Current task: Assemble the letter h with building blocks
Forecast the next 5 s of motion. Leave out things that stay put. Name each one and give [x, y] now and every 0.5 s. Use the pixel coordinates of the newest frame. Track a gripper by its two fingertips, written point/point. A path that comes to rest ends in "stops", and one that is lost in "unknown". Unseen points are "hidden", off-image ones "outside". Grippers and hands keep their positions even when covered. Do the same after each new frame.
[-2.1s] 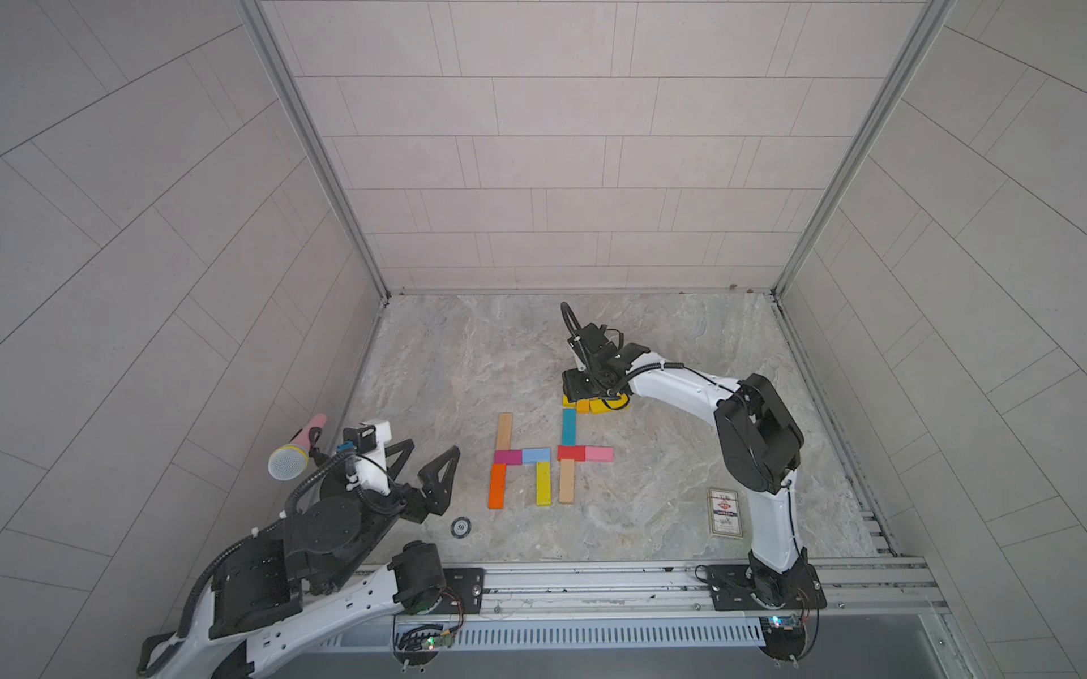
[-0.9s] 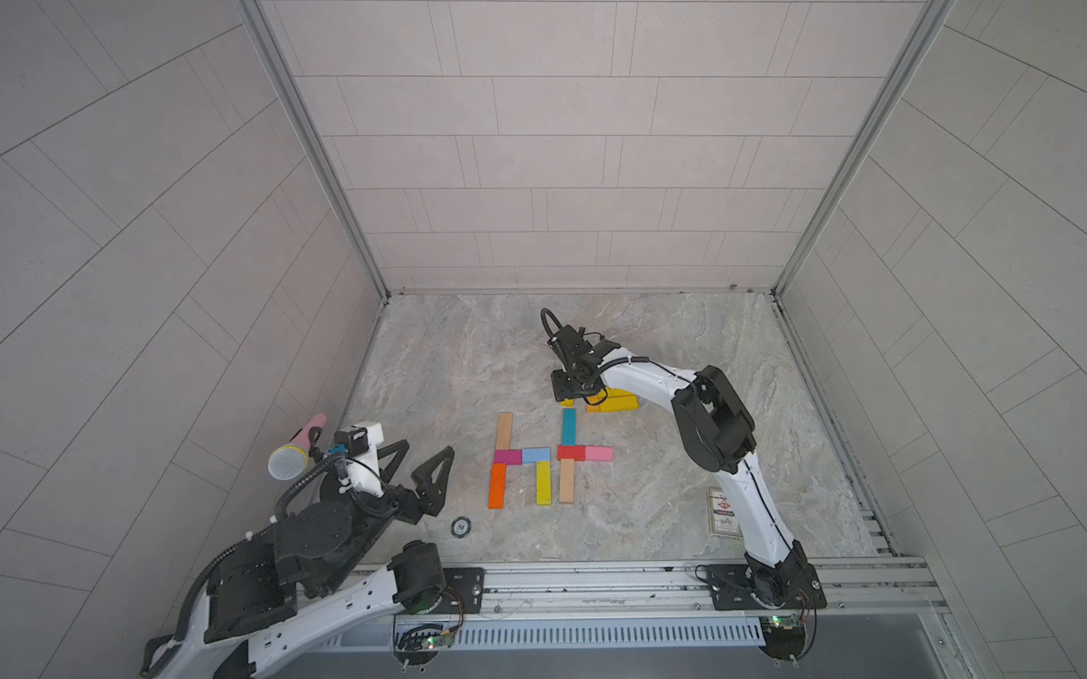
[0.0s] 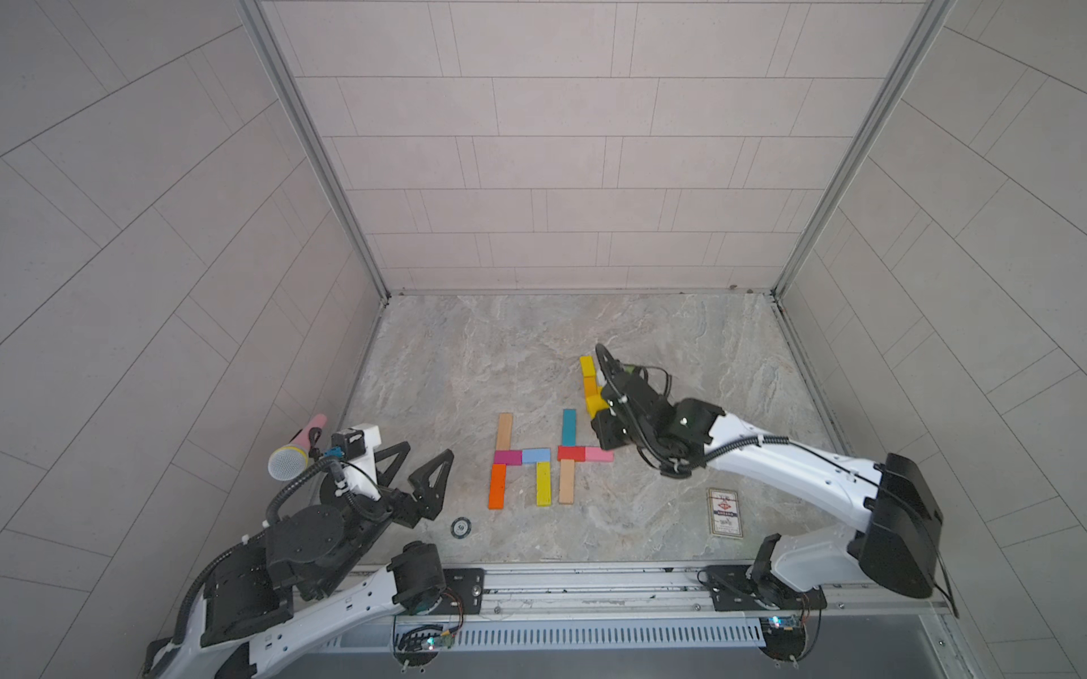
left gripper: [408, 443]/[450, 452] [411, 443]/[453, 452] [404, 446]/[447, 455] [397, 445]/[440, 453] [394, 445]/[435, 453] [393, 445]/[433, 453] [391, 446]/[432, 453] [387, 445]/[428, 452] stops
right gripper: [598, 436]/[613, 431] [615, 513]/[630, 513] [600, 502]/[615, 502] [600, 497]/[615, 497] [598, 491]/[613, 491] [597, 489]/[614, 489] [596, 488]/[614, 488] [589, 482]/[612, 482] [550, 489]/[559, 508] stops

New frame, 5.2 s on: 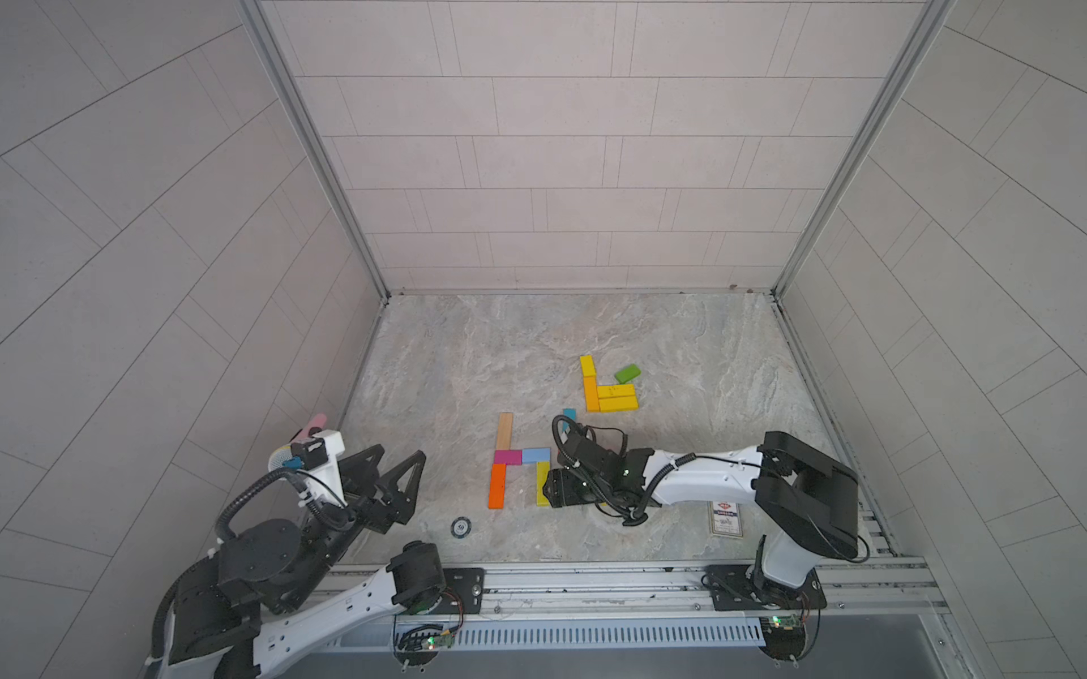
left gripper: [380, 445]/[423, 452] [379, 445]/[421, 452] [379, 445]/[421, 452] [383, 445]/[426, 452] [515, 429]/[535, 434] [582, 394]/[602, 400] [586, 387]/[610, 392] [581, 391]/[604, 396] [579, 394]/[599, 399] [581, 391]/[597, 397] [611, 415]/[626, 419]
right gripper: [545, 485]/[552, 504] [542, 485]/[550, 503] [540, 484]/[549, 501] [548, 471]/[557, 490] [636, 438]/[643, 458] [666, 442]/[674, 461] [668, 447]/[677, 466] [668, 448]/[679, 468] [669, 448]/[679, 469] [671, 447]/[681, 467] [682, 444]/[692, 463]

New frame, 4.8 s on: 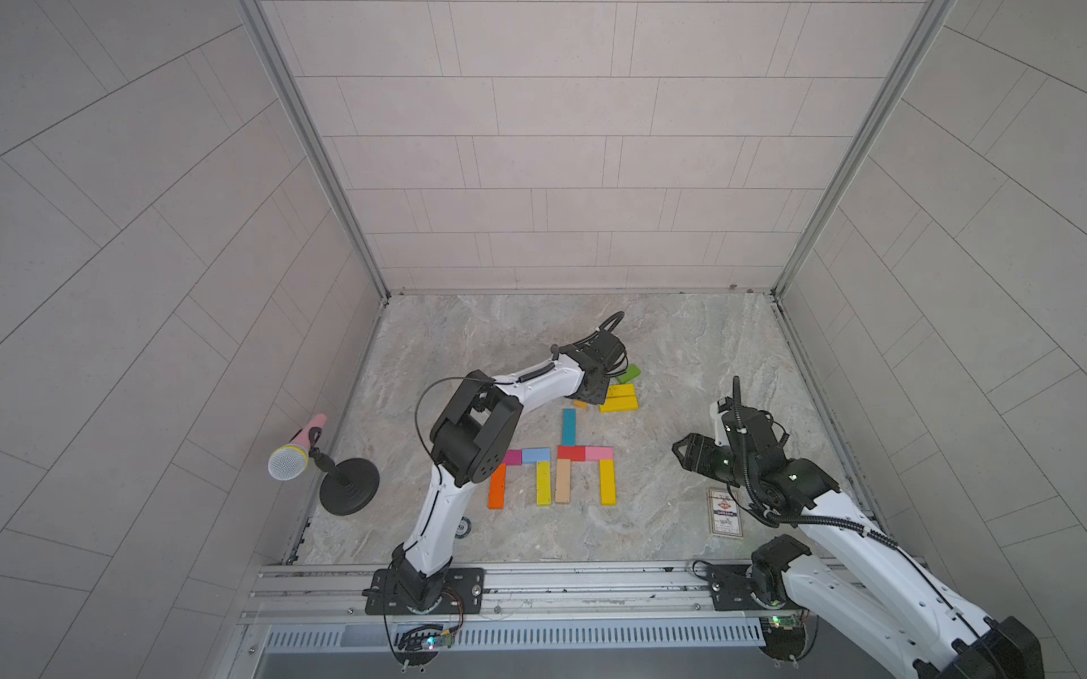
long amber block: [588, 390] hidden [646, 449] [629, 420] [632, 424] stops
left gripper: [583, 389]/[598, 394] [639, 442]/[654, 445] [639, 448]/[654, 451] [622, 418]/[637, 421] [625, 421]/[640, 424] [625, 423]/[640, 426] [625, 429]/[642, 431] [622, 424]/[648, 426] [605, 396]/[632, 396] [528, 422]/[565, 432] [507, 433]/[546, 445]
right gripper: [673, 446]/[683, 465] [692, 441]/[702, 462] [696, 441]/[705, 462] [696, 443]/[707, 464] [698, 445]/[707, 465] [698, 446]/[708, 467] [700, 446]/[708, 467] [696, 444]/[704, 464] [662, 430]/[669, 448] [623, 364]/[620, 383] [618, 354]/[613, 370]

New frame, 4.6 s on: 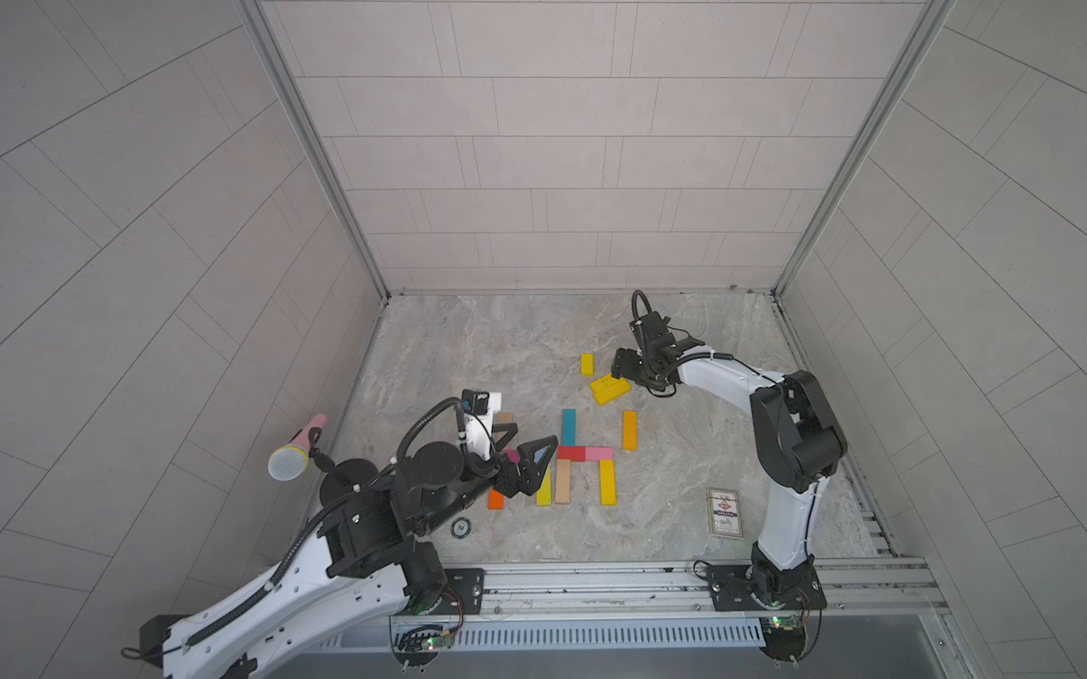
left gripper: [516, 426]/[555, 438] [506, 434]/[545, 446] [495, 442]/[534, 455] stops
right gripper: [618, 355]/[613, 373] [618, 353]/[612, 369] [617, 352]/[612, 365] [627, 372]/[624, 385] [645, 406]/[645, 421] [635, 462]/[635, 477] [627, 457]/[627, 472] [626, 452]/[626, 467] [624, 448]/[624, 463] stops

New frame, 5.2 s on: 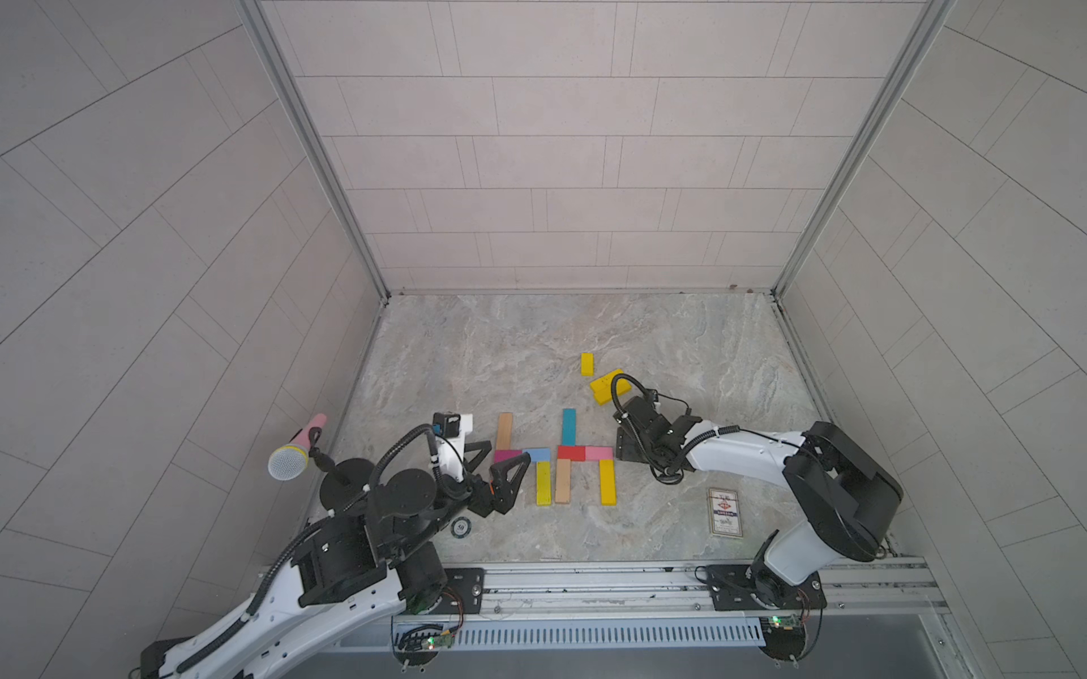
short yellow block: [588, 363] [588, 363] hidden hidden hidden hidden [673, 411] [674, 411] [674, 411] [674, 411] hidden
right gripper: [623, 438]/[623, 457] [603, 396]/[603, 418] [575, 366]/[575, 388] [576, 357]/[576, 376] [597, 365]/[597, 378] [659, 389]/[651, 401] [661, 386]/[652, 402] [660, 383]/[656, 405] [659, 390]/[659, 411] [659, 395]/[659, 412] [666, 418]/[666, 433]

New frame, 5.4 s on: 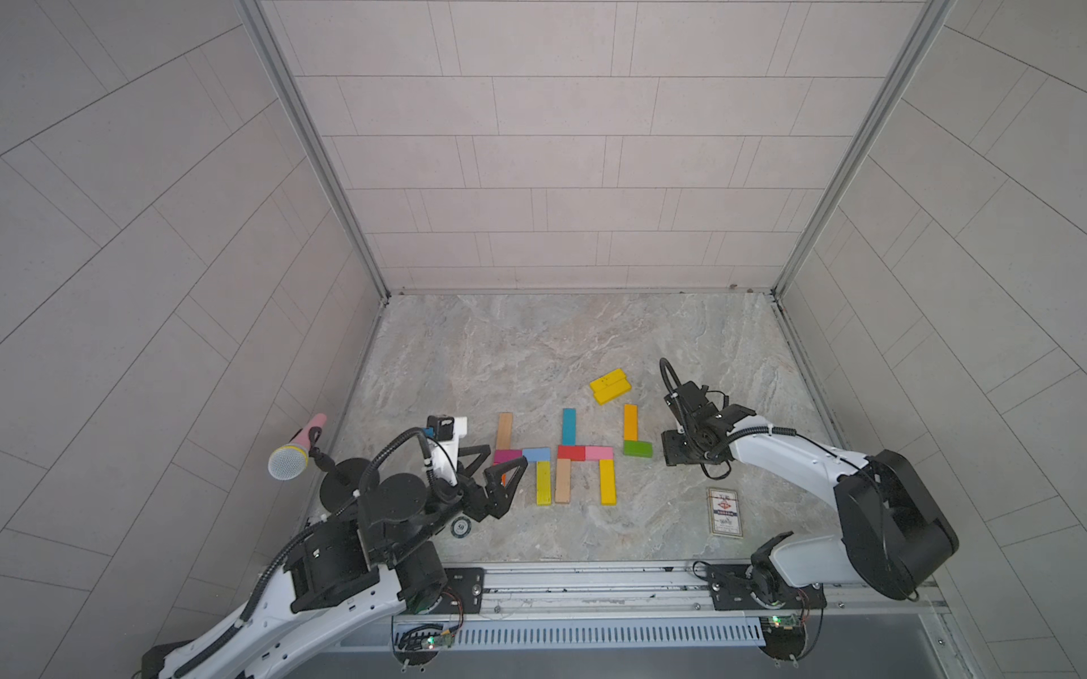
left gripper: [489, 446]/[527, 458] [489, 446]/[527, 458] [489, 444]/[527, 457] [490, 445]/[528, 458] [491, 446]/[528, 458] [491, 446]/[528, 458] [491, 446]/[528, 458] [491, 446]/[528, 458] [491, 446]/[528, 458] [491, 446]/[528, 458] [529, 449]/[559, 456]
right gripper: [668, 445]/[669, 460] [661, 443]/[662, 457] [659, 442]/[661, 457] [657, 434]/[660, 454] [662, 425]/[662, 447] [662, 425]/[659, 443] [660, 428]/[657, 445] [657, 430]/[655, 447] [653, 431]/[651, 448] [651, 431]/[649, 448] [657, 420]/[659, 438]

